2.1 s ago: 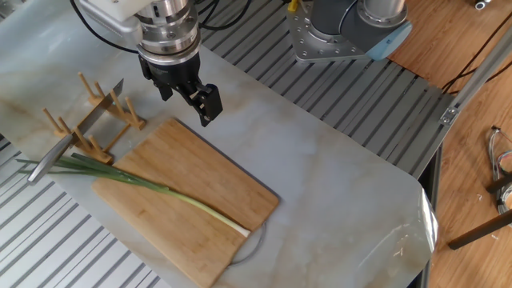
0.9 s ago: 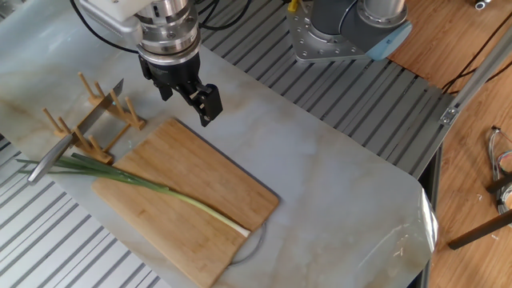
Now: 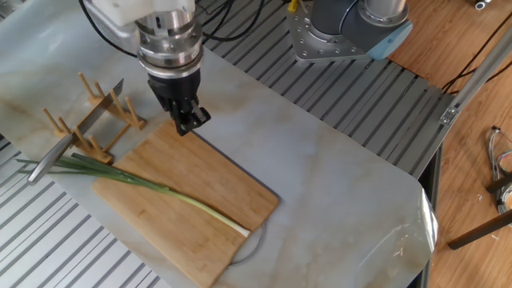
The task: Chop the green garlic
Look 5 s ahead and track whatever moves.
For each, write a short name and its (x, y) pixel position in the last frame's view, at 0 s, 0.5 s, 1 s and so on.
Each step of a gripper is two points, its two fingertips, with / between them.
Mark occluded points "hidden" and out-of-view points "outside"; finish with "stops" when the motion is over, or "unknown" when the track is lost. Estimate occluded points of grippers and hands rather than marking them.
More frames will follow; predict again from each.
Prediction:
gripper: (185, 129)/(184, 128) (175, 133)/(175, 133) (165, 136)/(164, 136) (163, 130)/(162, 130) (155, 127)/(155, 127) (158, 129)/(157, 129) (170, 125)/(169, 125) (174, 131)/(174, 130) (148, 136)/(139, 132) (125, 139)/(111, 132) (135, 129)/(122, 121)

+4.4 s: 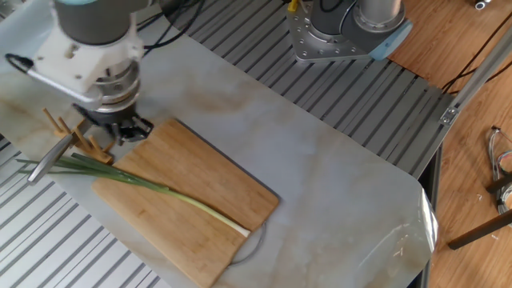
gripper: (126, 139)/(115, 134) (134, 132)/(121, 125) (132, 124)/(119, 116) (113, 118)/(100, 110) (96, 117)/(83, 109) (92, 114)/(81, 108) (93, 116)/(81, 109) (94, 116)/(82, 109) (97, 114)/(86, 108) stops

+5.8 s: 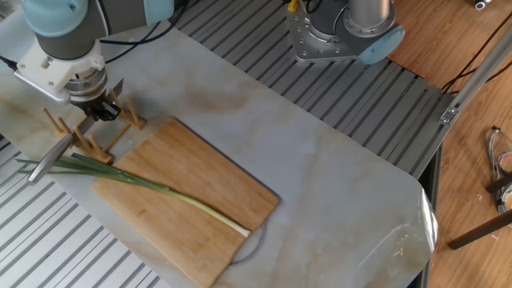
steel kitchen knife: (75, 133) (75, 133) (75, 133) (75, 133) (75, 133) (75, 133) (76, 132) (77, 132) (74, 126) (72, 118) (77, 116)
gripper: (100, 117)/(90, 111) (102, 117)/(93, 111) (102, 118)/(92, 112) (100, 117)/(92, 113) (100, 117)/(93, 113) (100, 117)/(93, 113) (100, 117)/(95, 114) (97, 114)/(96, 113) (95, 108)/(94, 107) (92, 97)/(91, 97) (101, 91)/(100, 90)

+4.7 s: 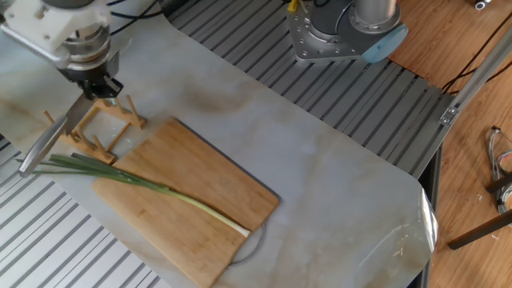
steel kitchen knife: (71, 115) (81, 116) (118, 140) (129, 158) (143, 181) (143, 191) (132, 194) (130, 200) (131, 203) (133, 204) (137, 204)
gripper: (93, 94)/(92, 94) (107, 92)/(106, 91) (140, 111)/(139, 111) (164, 138)/(164, 138) (176, 156)/(176, 156) (171, 169)/(170, 169) (159, 168)/(158, 168) (154, 174)/(153, 174) (154, 182)/(153, 182) (154, 183)/(153, 183) (158, 181)/(158, 181)

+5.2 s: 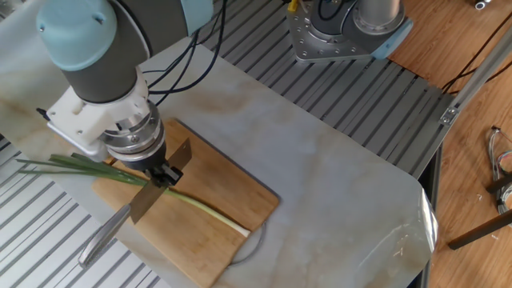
steel kitchen knife: (139, 203) (143, 204) (145, 205) (149, 205) (157, 206) (169, 207) (172, 209) (182, 215) (186, 220) (192, 226) (196, 230)
gripper: (161, 182)/(160, 181) (165, 183)/(165, 183) (167, 184)/(167, 183) (168, 185)/(167, 184) (183, 185)/(183, 185) (192, 184)/(192, 184) (192, 184)/(191, 184) (203, 191)/(203, 191) (211, 198)/(211, 197) (216, 203)/(216, 203) (220, 208)/(219, 208)

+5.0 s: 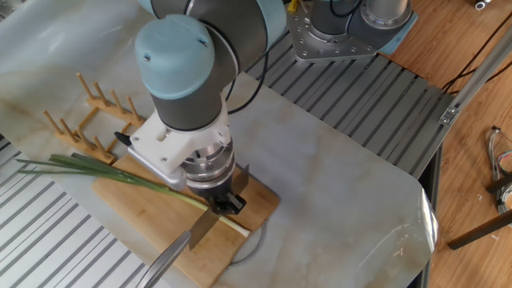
steel kitchen knife: (196, 230) (197, 232) (198, 234) (198, 234) (201, 235) (204, 236) (206, 237) (198, 232) (191, 228) stops
gripper: (219, 208)/(219, 207) (222, 210)/(221, 209) (222, 211)/(222, 211) (223, 212)/(222, 211) (224, 212)/(223, 212) (227, 213)/(227, 212) (232, 214)/(231, 214) (224, 210)/(224, 209) (213, 204)/(213, 203) (215, 204)/(214, 204) (217, 206)/(216, 205)

